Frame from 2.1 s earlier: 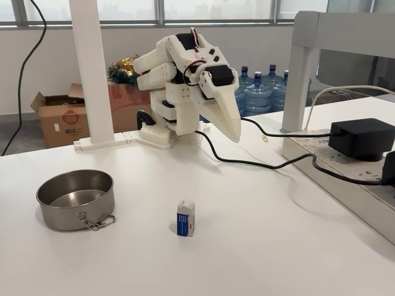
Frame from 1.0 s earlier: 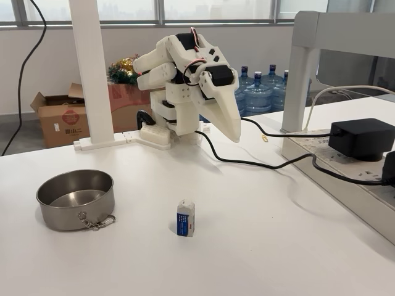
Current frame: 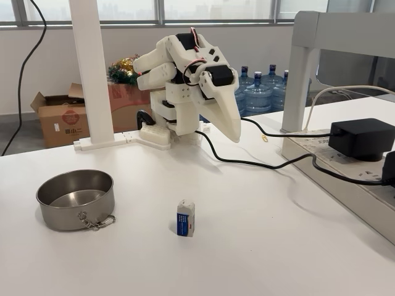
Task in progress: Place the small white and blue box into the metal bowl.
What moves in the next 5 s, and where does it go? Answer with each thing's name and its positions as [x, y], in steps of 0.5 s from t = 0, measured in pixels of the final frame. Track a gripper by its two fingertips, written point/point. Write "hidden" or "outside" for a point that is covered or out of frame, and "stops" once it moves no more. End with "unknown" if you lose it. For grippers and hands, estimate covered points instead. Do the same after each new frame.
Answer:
gripper: [238, 142]/[238, 142] [238, 142]/[238, 142] [239, 152]/[239, 151] [235, 141]/[235, 140] [208, 161]/[208, 161] [206, 182]/[205, 182] [206, 184]/[183, 187] [206, 198]/[176, 201] [195, 208]/[163, 211] [195, 219]/[162, 222] [196, 218]/[162, 222]

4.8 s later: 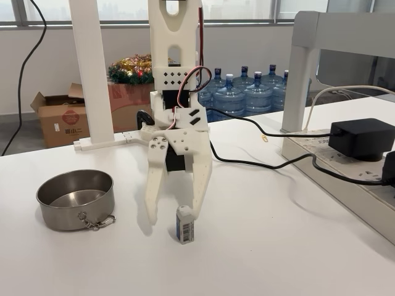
small white and blue box: [185, 224] [185, 226] [186, 225] [181, 218] [140, 187] [79, 153] [64, 160] [78, 185] [83, 195] stops
gripper: [195, 217]/[162, 221] [206, 226]/[161, 232] [206, 228]/[187, 231] [191, 229]/[182, 230] [153, 182]/[144, 183] [75, 147]/[68, 145] [60, 154]/[52, 151] [69, 158]/[55, 154] [101, 147]/[92, 144] [235, 97]/[235, 97] [253, 129]/[253, 129]

